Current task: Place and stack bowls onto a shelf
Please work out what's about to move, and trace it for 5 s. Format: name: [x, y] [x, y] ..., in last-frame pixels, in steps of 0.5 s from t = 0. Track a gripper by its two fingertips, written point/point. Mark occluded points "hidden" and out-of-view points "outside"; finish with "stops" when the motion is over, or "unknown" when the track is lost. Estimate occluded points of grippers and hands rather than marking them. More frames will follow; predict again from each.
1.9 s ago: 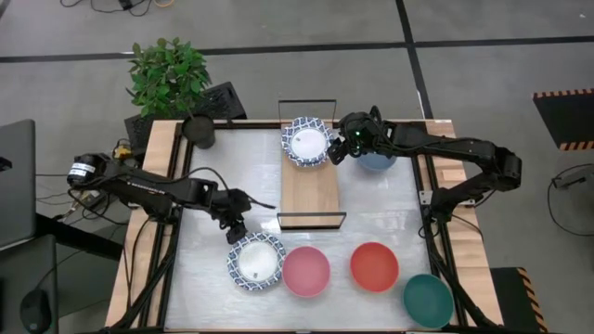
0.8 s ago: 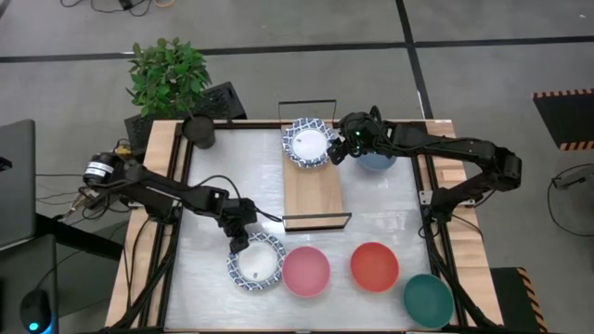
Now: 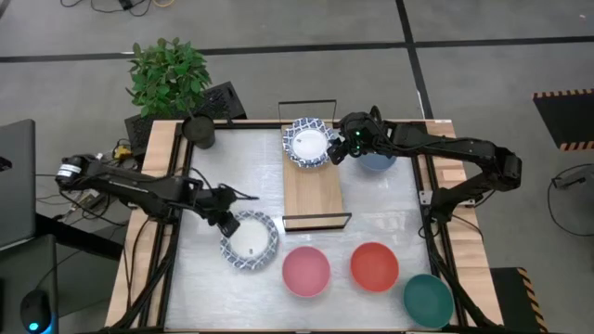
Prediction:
blue and white patterned bowl: [249, 240] [248, 189] [266, 157] [284, 125] [309, 131] [309, 135] [309, 139] stops
robot's left gripper: [235, 224]/[235, 224] [227, 186]/[227, 186] [240, 147]/[240, 147] [265, 130]/[265, 130] [288, 130]/[288, 130] [290, 136]/[290, 136] [289, 136]/[293, 137] [284, 135]/[293, 138] [277, 132]/[285, 136] [271, 131]/[279, 136] [278, 140]/[285, 146]
robot's right gripper: [329, 142]/[338, 134] [328, 143]/[337, 135] [326, 136]/[336, 129] [331, 127]/[341, 120] [333, 131]/[343, 124] [335, 133]/[345, 126] [335, 133]/[345, 126] [335, 133]/[345, 126] [334, 133]/[345, 125] [330, 139]/[339, 132] [332, 142]/[341, 136]

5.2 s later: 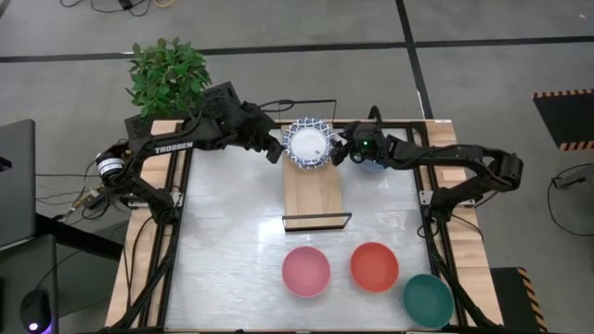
robot's left gripper: [278, 140]/[286, 148] [278, 140]/[285, 147] [278, 140]/[286, 148] [278, 138]/[284, 147] [278, 180]/[278, 193] [275, 215]/[272, 231] [269, 221]/[266, 237] [270, 215]/[267, 231] [269, 215]/[267, 231] [268, 215]/[266, 231] [265, 212]/[263, 228]
robot's right gripper: [329, 142]/[338, 135] [324, 146]/[333, 139] [331, 138]/[340, 130] [340, 146]/[349, 138] [342, 148]/[351, 141] [345, 152]/[354, 145] [353, 160]/[362, 153] [361, 162]/[372, 155] [362, 167]/[372, 160] [355, 163]/[363, 154] [357, 171]/[365, 161]

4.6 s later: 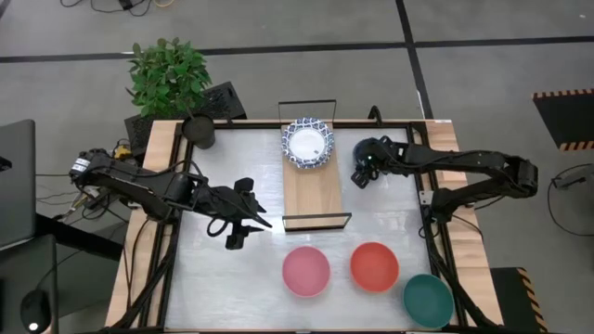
blue bowl: [373, 156] [372, 157] [373, 156] [360, 155] [346, 154] [331, 153] [321, 150] [308, 150] [298, 140] [293, 140] [290, 143]
robot's left gripper: [266, 213]/[264, 230] [265, 212]/[263, 228] [265, 211]/[262, 227] [264, 204]/[263, 221] [264, 185]/[267, 200] [275, 174]/[276, 191] [272, 141]/[281, 152] [267, 129]/[278, 136] [269, 132]/[279, 140] [261, 129]/[272, 137] [268, 133]/[275, 138]
robot's right gripper: [355, 166]/[363, 157] [358, 172]/[365, 162] [360, 176]/[366, 166] [365, 167]/[366, 165] [353, 149]/[354, 148] [330, 178]/[330, 176] [315, 177]/[315, 175] [302, 171]/[302, 170] [293, 162]/[293, 161] [289, 161]/[289, 160] [288, 164]/[288, 162]

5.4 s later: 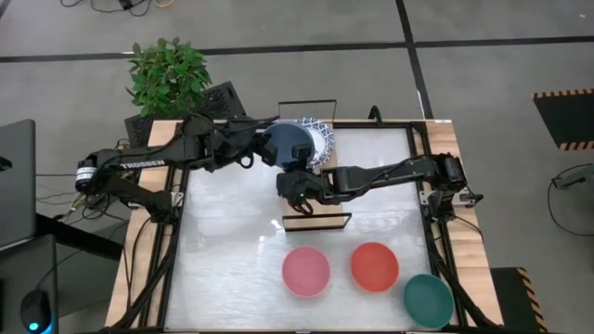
blue bowl: [289, 146] [284, 155] [279, 165] [279, 174] [285, 182] [291, 188] [292, 188] [294, 188] [294, 191] [295, 195] [298, 196]
robot's left gripper: [270, 133]/[270, 134] [266, 131]/[266, 131] [265, 151]/[265, 151] [267, 157]/[267, 157] [274, 174]/[274, 174] [280, 179]/[280, 179] [282, 180]/[282, 180] [282, 180]/[282, 180] [283, 181]/[283, 181] [284, 186]/[284, 186] [288, 188]/[288, 188]
robot's right gripper: [284, 164]/[285, 161] [283, 174]/[285, 160] [306, 179]/[310, 163] [325, 160]/[331, 143] stops

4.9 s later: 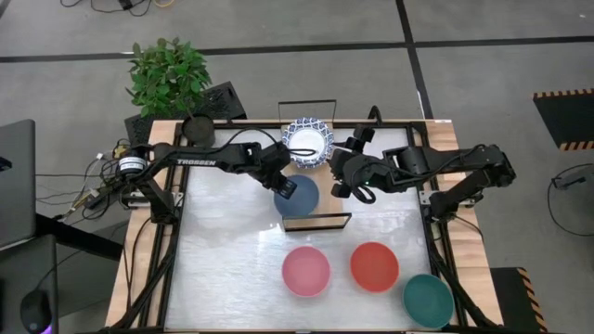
robot's left gripper: [286, 188]/[286, 188] [291, 186]/[295, 188] [290, 184]/[298, 191] [277, 173]/[284, 182] [261, 199]/[259, 214] [282, 256]/[271, 270] [280, 252]/[269, 267] [285, 237]/[275, 251] [280, 267]/[268, 278] [290, 269]/[278, 275] [285, 272]/[284, 272]
robot's right gripper: [327, 159]/[334, 143] [326, 164]/[332, 148] [326, 165]/[332, 148] [327, 165]/[333, 149] [330, 167]/[336, 151] [329, 167]/[334, 151] [332, 173]/[337, 157] [333, 181]/[339, 166] [332, 190]/[339, 175] stops

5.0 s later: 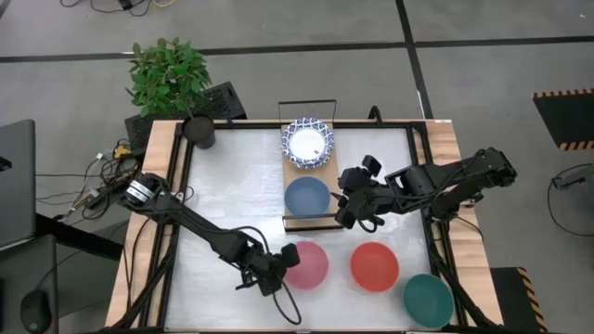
pink bowl: [304, 265] [306, 261] [284, 229] [282, 180] [292, 156] [300, 152] [302, 172] [305, 187] [307, 189] stops
robot's left gripper: [285, 272]/[284, 272] [289, 276]/[289, 276] [267, 252]/[267, 252] [254, 186]/[254, 186] [274, 173]/[274, 173] [285, 172]/[285, 172] [276, 201]/[276, 201] [285, 195]/[285, 195] [287, 201]/[287, 201] stops
robot's right gripper: [331, 194]/[339, 179] [331, 194]/[339, 179] [333, 194]/[341, 179] [344, 192]/[352, 178] [346, 184]/[352, 168] [348, 179]/[354, 164] stops

